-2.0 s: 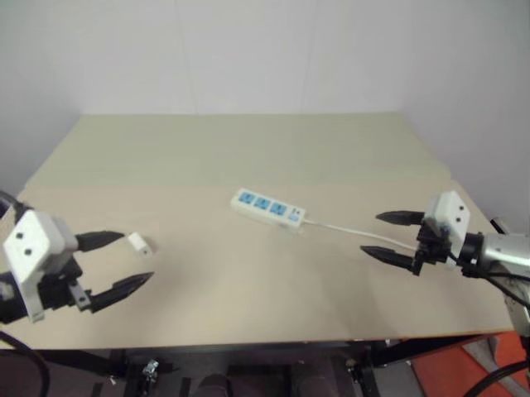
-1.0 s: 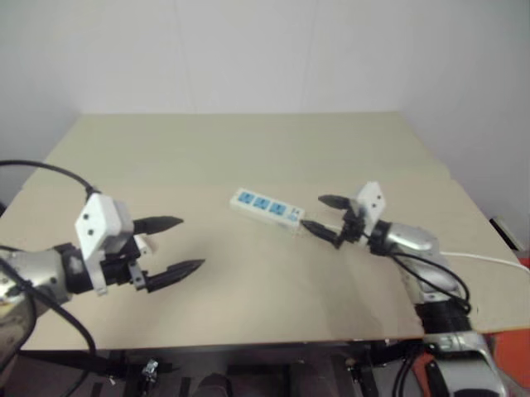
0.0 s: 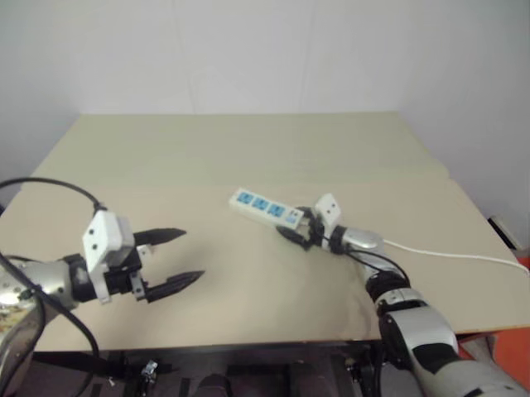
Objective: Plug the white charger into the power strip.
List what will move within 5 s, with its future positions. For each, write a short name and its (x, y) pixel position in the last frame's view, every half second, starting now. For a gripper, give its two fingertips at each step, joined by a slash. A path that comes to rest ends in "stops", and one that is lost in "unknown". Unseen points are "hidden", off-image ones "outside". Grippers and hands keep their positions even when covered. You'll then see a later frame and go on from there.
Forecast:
white power strip with blue sockets: (266, 210) (258, 212) (250, 217) (245, 240) (240, 264) (238, 271) (239, 268) (240, 268) (240, 269) (239, 272) (237, 273)
white charger: (140, 246) (133, 248) (127, 251) (129, 250) (132, 250) (133, 250) hidden hidden hidden (205, 224) (263, 207)
left gripper: (187, 232)/(205, 271) (184, 233)/(201, 274) (171, 223)/(186, 263) (163, 227)/(155, 263) (155, 232)/(124, 262) (150, 239)/(110, 265) (147, 245)/(119, 264) (144, 250)/(128, 262) (164, 242)/(152, 252) (217, 220)/(211, 232) (272, 194)/(276, 208)
right gripper: (292, 208)/(276, 227) (287, 211)/(268, 231) (278, 217)/(263, 236) (275, 234)/(263, 258) (271, 250)/(264, 281) (271, 255)/(264, 287) (272, 254)/(264, 286) (273, 255)/(265, 286) (273, 255)/(265, 287) (270, 255)/(265, 288) (267, 256)/(263, 289)

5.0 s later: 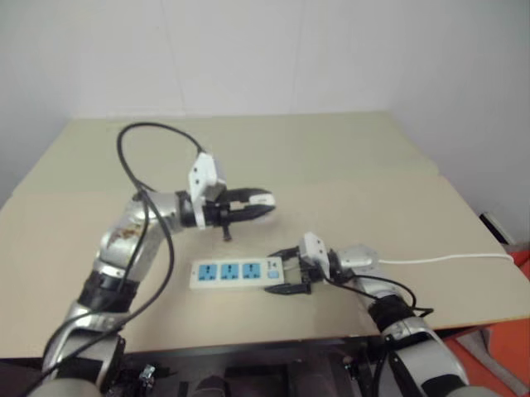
white charger: (263, 207) (261, 240) (259, 256) (257, 261) (254, 263) (253, 264) (253, 266) (251, 267) stops
left gripper: (272, 194)/(276, 208) (271, 225)/(274, 238) (270, 243)/(272, 256) (267, 249)/(269, 262) (265, 250)/(267, 264) (263, 251)/(265, 265) (262, 254)/(263, 267) (261, 255)/(263, 269) (258, 257)/(261, 271) stops

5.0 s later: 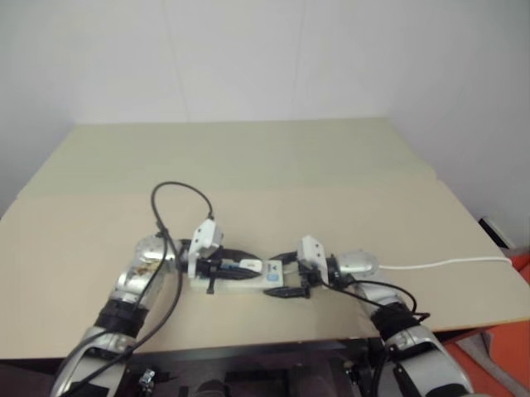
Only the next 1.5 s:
left gripper: (259, 259)/(262, 274) (248, 262)/(252, 295) (241, 259)/(241, 297) (179, 253)/(177, 294)
right gripper: (268, 260)/(263, 292) (268, 260)/(263, 292) (271, 259)/(265, 293) (328, 242)/(323, 274)

